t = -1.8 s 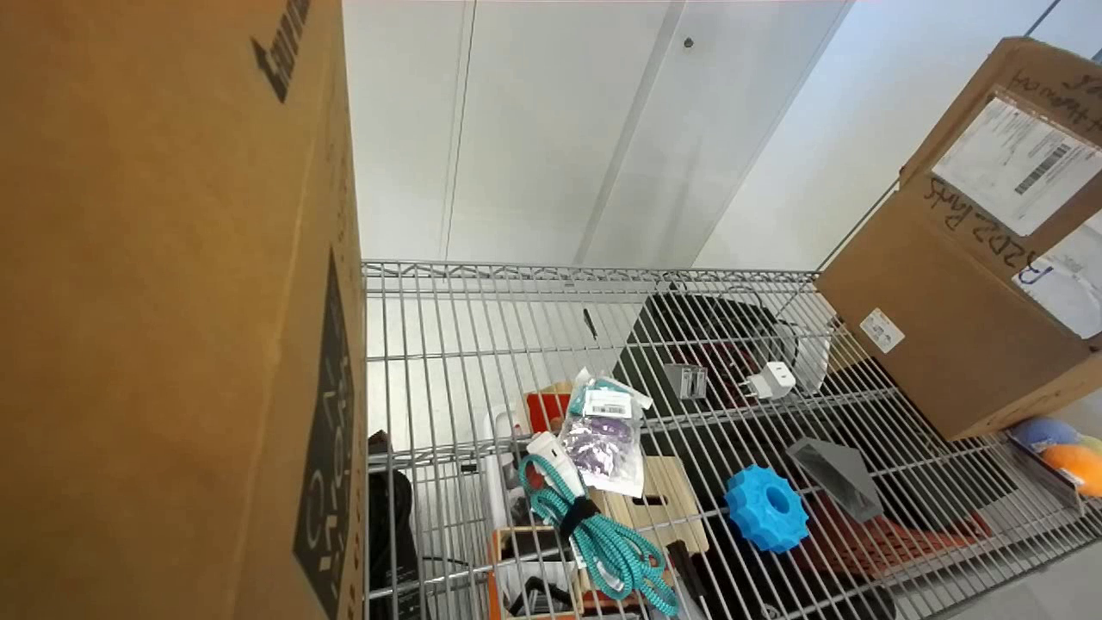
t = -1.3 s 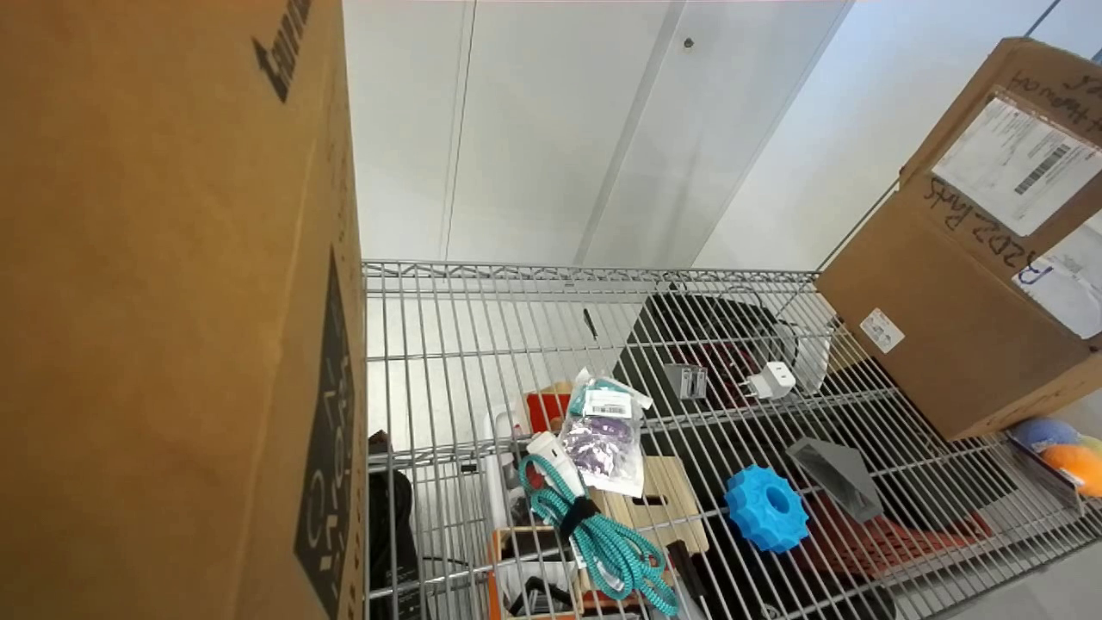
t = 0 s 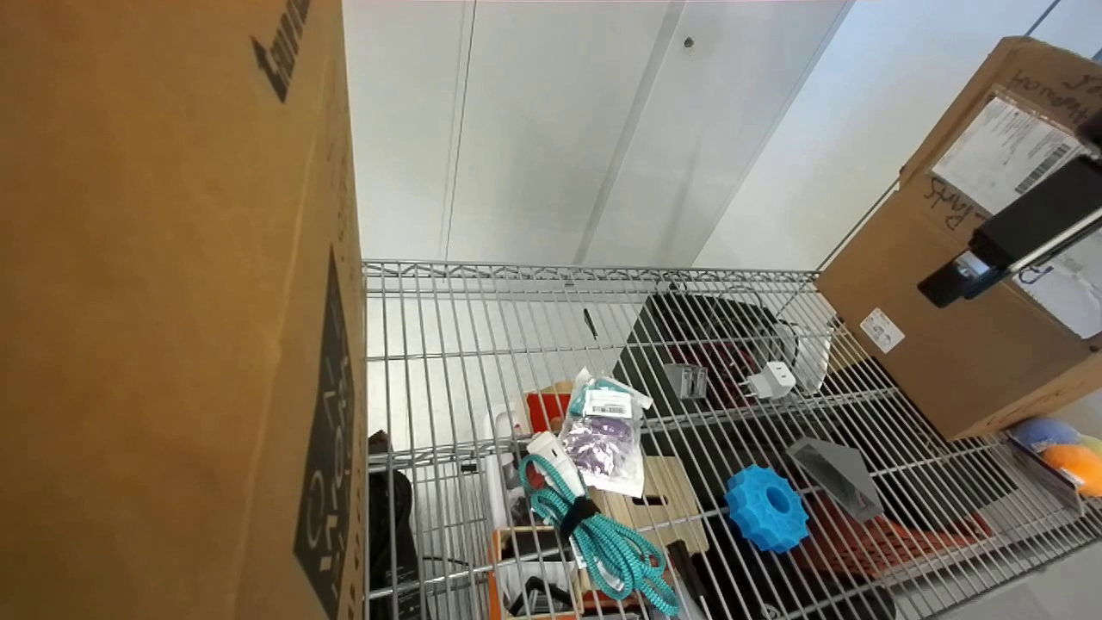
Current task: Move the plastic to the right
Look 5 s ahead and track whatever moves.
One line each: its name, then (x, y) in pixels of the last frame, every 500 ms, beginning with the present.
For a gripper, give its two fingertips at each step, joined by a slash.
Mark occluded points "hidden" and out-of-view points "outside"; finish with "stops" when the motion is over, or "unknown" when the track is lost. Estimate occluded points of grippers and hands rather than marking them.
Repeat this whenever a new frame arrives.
gripper: (959, 292)/(932, 299) (956, 289)/(929, 296) (900, 306)/(873, 318) (792, 332)/(761, 348) (731, 339)/(700, 355) (687, 345)/(657, 361) (675, 374)/(627, 387) (677, 378)/(617, 377) (669, 381)/(608, 381) (662, 403)/(594, 392) (656, 434)/(583, 412)

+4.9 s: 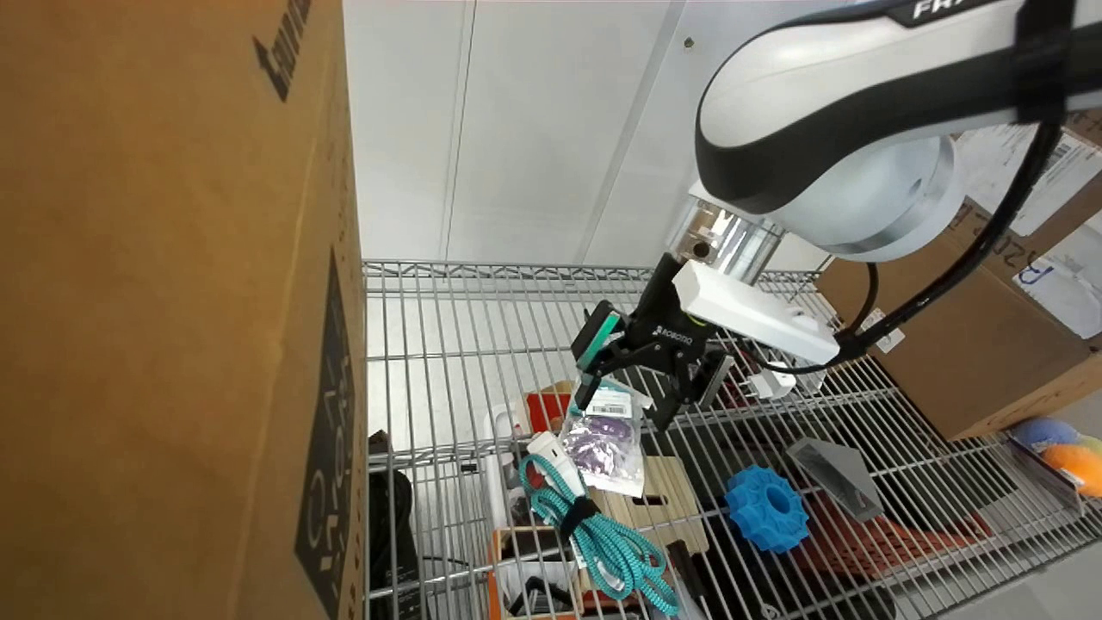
clear plastic bag with purple and teal contents: (604, 432) (604, 432) (603, 430) (598, 413) (605, 391) (629, 406) (656, 459) (658, 522) (675, 561) (732, 542) (777, 499)
teal extension cord with white plug: (594, 525) (594, 525) (594, 525) (594, 525) (594, 525) (594, 525) (592, 527) (581, 541) stops
gripper: (656, 426)/(584, 407) (644, 442)/(572, 414) (632, 442)/(572, 417) (608, 424)/(577, 411) (606, 399)/(579, 388) (643, 405)/(617, 394) (667, 464)/(638, 451) (665, 524)/(632, 509) (679, 557)/(644, 545) (745, 544)/(710, 545) (787, 468)/(758, 477)

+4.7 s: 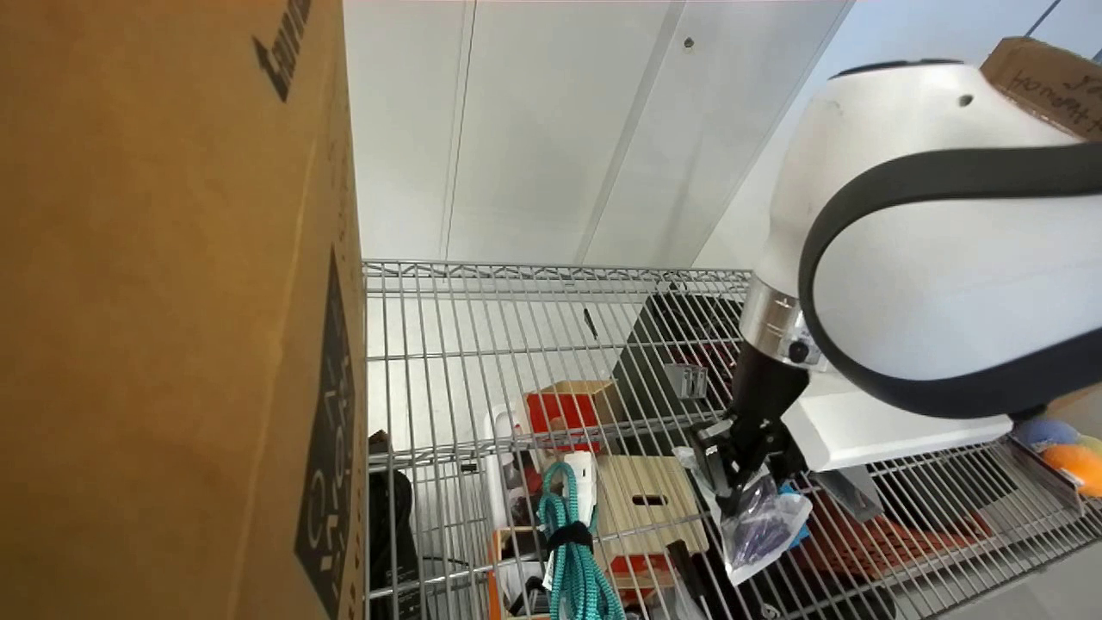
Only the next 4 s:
clear plastic bag with purple and teal contents: (749, 512) (802, 487) (828, 481) (853, 476) (842, 479) (822, 485) stops
gripper: (758, 500)/(726, 506) (812, 467)/(782, 477) (837, 476)/(808, 482) (867, 467)/(840, 471) (872, 463)/(841, 468) (889, 443)/(824, 453) (865, 428)/(799, 435) stops

